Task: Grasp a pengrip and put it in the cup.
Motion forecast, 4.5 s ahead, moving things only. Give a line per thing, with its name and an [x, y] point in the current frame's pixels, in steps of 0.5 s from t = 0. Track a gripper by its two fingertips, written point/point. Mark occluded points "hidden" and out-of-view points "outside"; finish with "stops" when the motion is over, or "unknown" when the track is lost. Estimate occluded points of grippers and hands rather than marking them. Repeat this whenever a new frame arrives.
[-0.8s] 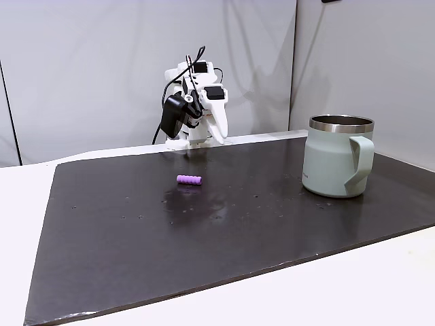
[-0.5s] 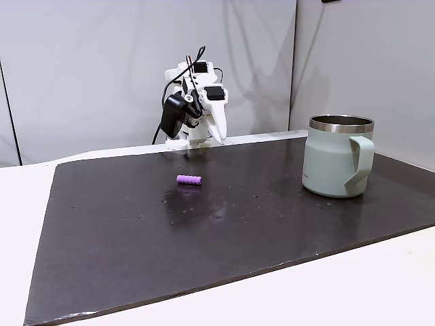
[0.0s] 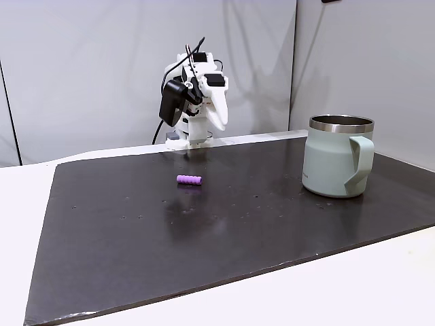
purple pen grip: [189, 180] [189, 180] [189, 180] [189, 180] [190, 174] [191, 164] [192, 155] [231, 115] [295, 80] [332, 81]
white robot gripper: [225, 124]/[223, 130] [202, 115]/[202, 113] [192, 150]/[198, 146] [190, 179]/[197, 170] [189, 183]/[195, 173] [187, 172]/[192, 163] [185, 160]/[189, 154] [224, 119]/[225, 115] [291, 82]/[286, 82] [331, 83]/[323, 84]

